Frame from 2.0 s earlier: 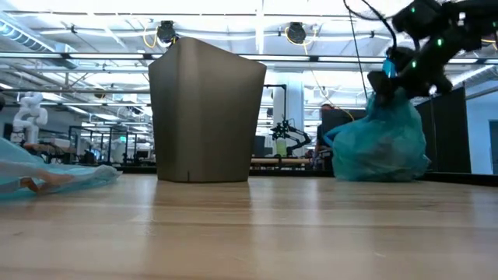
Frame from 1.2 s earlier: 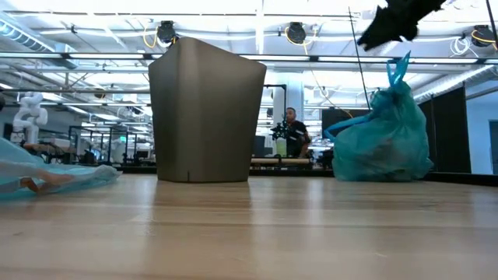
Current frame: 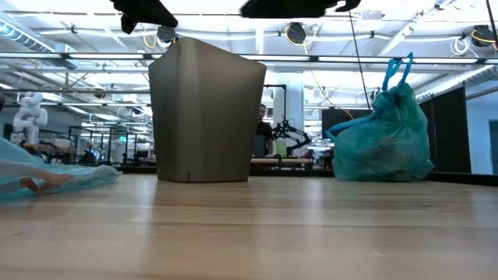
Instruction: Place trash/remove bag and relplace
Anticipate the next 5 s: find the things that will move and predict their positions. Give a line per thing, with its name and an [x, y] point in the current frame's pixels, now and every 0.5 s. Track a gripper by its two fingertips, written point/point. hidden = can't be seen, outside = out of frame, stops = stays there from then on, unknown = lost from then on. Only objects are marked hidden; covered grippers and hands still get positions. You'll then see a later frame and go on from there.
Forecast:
empty light blue bin liner: [39, 173] [39, 173] [39, 173] [38, 171] [56, 124] [93, 93] [136, 39] [210, 19] [235, 18] [256, 16] [260, 13]
robot's left gripper: [178, 24]/[178, 24] [184, 4]/[184, 4] [186, 5]/[186, 5] [186, 5]/[186, 5] outside outside outside outside outside outside outside
robot's right gripper: [251, 15]/[246, 15] [137, 72]/[139, 58] [54, 158]/[62, 132] [4, 169]/[9, 158] [46, 24]/[46, 24] outside outside outside outside outside outside

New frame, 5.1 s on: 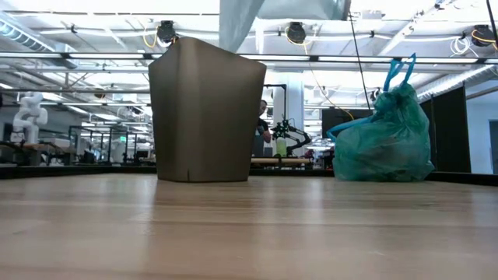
empty light blue bin liner: [261, 12] [266, 19] [264, 22] [262, 25] [258, 29] [255, 34] [253, 43] [244, 51] [239, 52] [242, 48] [245, 47]
robot's left gripper: outside outside outside outside outside [218, 24]/[219, 24] [214, 50]/[214, 50] outside [163, 4]/[163, 4] [186, 32]/[186, 32] [211, 47]/[211, 47]

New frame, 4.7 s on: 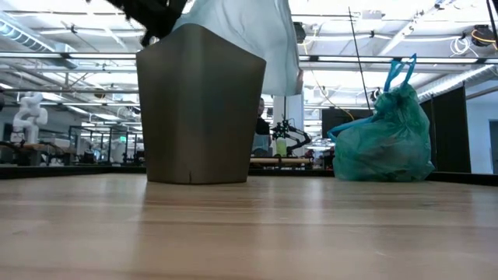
empty light blue bin liner: [243, 48] [247, 47] [243, 48] [243, 48] [244, 48] [244, 49] [241, 51] [235, 53] stops
robot's left gripper: [198, 45]/[198, 45] [213, 35]/[213, 35] [193, 5]/[193, 5] [174, 55]/[174, 55] [212, 37]/[212, 37] [220, 43]/[220, 43] [209, 49]/[209, 49] [198, 46]/[198, 46] [194, 48]/[194, 48] [178, 17]/[178, 17] [195, 14]/[195, 14]

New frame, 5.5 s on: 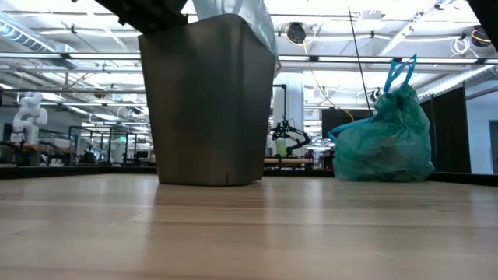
dark gray trash bin: [208, 102] [202, 100] [202, 100] [192, 100] [184, 100] stops
empty light blue bin liner: [231, 54] [225, 54] [224, 54] [215, 57] [208, 59] [208, 60] [207, 56] [204, 53] [201, 52] stops
robot's left gripper: [210, 63]/[210, 63] [196, 11]/[196, 11] outside [220, 46]/[220, 46] [216, 42]/[216, 42] [212, 19]/[212, 19] outside outside outside [196, 41]/[196, 41] [195, 54]/[195, 54]

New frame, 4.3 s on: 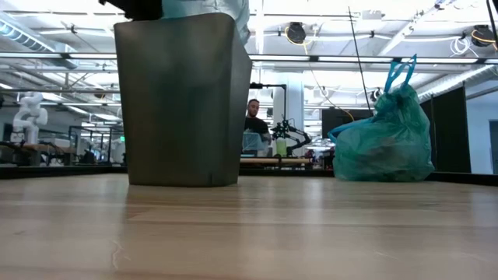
empty light blue bin liner: [198, 51] [198, 51] [198, 51] [198, 53] [201, 58] stops
robot's left gripper: [190, 28]/[190, 28] [194, 58]/[194, 58] [197, 17]/[197, 17] [171, 27]/[171, 27] [190, 57]/[190, 57] [177, 34]/[177, 34] [149, 27]/[148, 24] outside outside outside [201, 17]/[196, 13]
robot's right gripper: outside outside outside outside outside outside [197, 4]/[197, 4] [199, 5]/[199, 5] [204, 10]/[204, 10] stops

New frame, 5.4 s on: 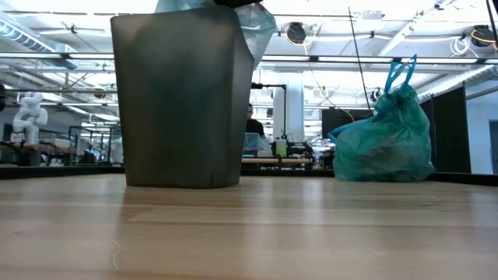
empty light blue bin liner: [200, 61] [196, 60] [191, 61] [189, 62] [191, 62] [190, 62] [191, 61] [191, 62] [190, 66] stops
robot's left gripper: [179, 4]/[179, 4] outside [122, 13]/[122, 13] [109, 16]/[109, 16] [109, 16]/[109, 16] [110, 12]/[110, 12] [108, 13]/[108, 13] [110, 12]/[110, 12] [117, 7]/[117, 7] outside outside
robot's right gripper: [207, 11]/[207, 11] [199, 4]/[199, 4] [206, 10]/[206, 10] [211, 11]/[211, 11] [219, 10]/[219, 10] [224, 7]/[222, 6] outside [219, 9]/[219, 10] [226, 13]/[226, 13] [226, 22]/[226, 22] [225, 21]/[225, 21]

